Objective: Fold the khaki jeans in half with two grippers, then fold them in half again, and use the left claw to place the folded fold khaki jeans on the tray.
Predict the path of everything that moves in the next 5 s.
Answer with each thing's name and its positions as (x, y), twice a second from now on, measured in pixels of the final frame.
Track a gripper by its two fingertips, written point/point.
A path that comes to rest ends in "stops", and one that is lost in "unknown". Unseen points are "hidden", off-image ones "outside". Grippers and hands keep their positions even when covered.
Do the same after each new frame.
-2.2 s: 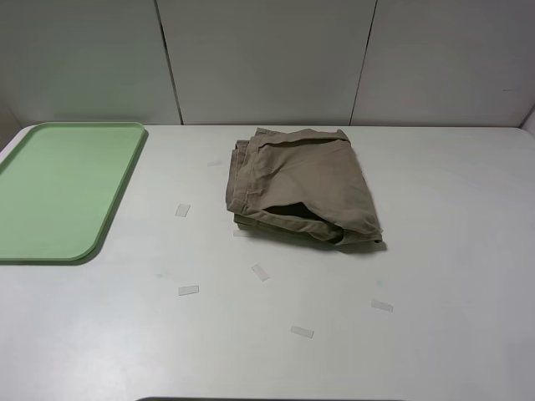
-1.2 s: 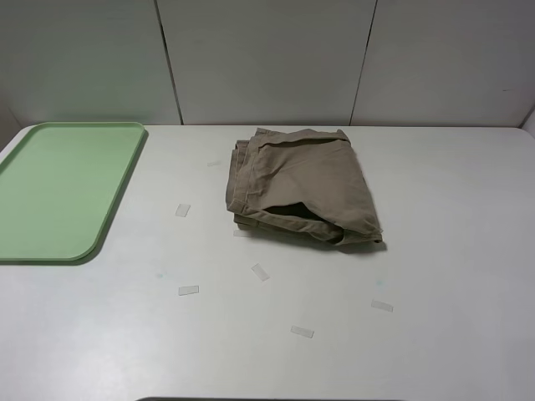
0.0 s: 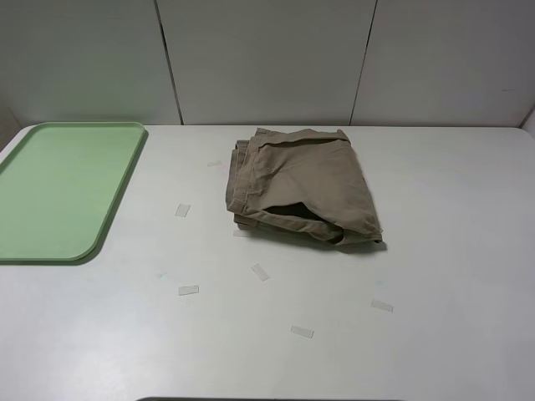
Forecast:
left gripper: outside outside outside outside outside outside outside (110, 152)/(54, 170) (152, 151)/(108, 178) (181, 155)/(143, 186) (208, 161)/(176, 191)

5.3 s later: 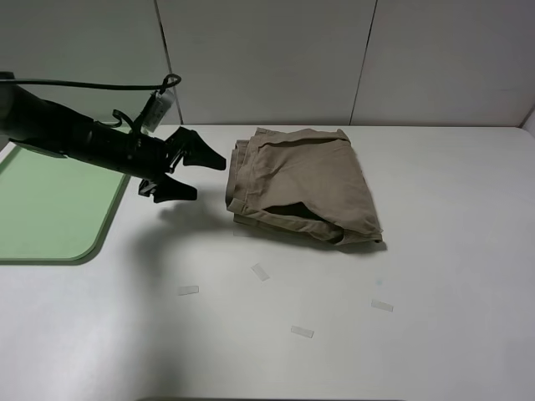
folded khaki jeans: (303, 185) (303, 185) (303, 185) (303, 185) (307, 185) (312, 185) (312, 185) (311, 185) (288, 191) (232, 191) (185, 181)
left gripper: (225, 165)/(196, 195) (240, 170)/(212, 197) (256, 175)/(227, 199) (266, 179)/(237, 200) (276, 181)/(247, 200) (272, 187)/(253, 200) (261, 192)/(255, 199) (258, 195)/(253, 200) (230, 184)/(225, 188) (175, 173)/(170, 177) (132, 153)/(127, 156)

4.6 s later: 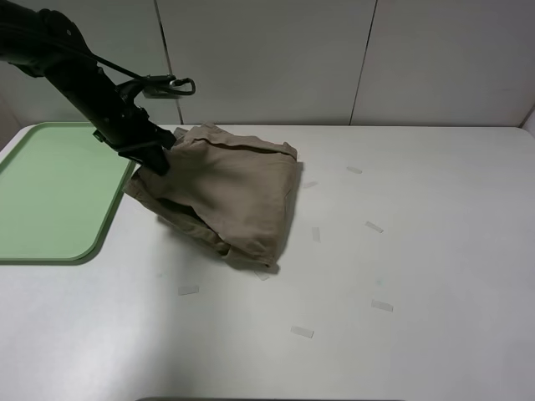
folded khaki jeans: (221, 190) (176, 179) (131, 169) (88, 167) (59, 165) (50, 170) (43, 172) (45, 178) (46, 183) stops
left gripper: (164, 171)/(159, 175) (124, 148)/(119, 152) (81, 132)/(76, 135) (40, 134)/(35, 137) outside outside outside outside outside outside outside

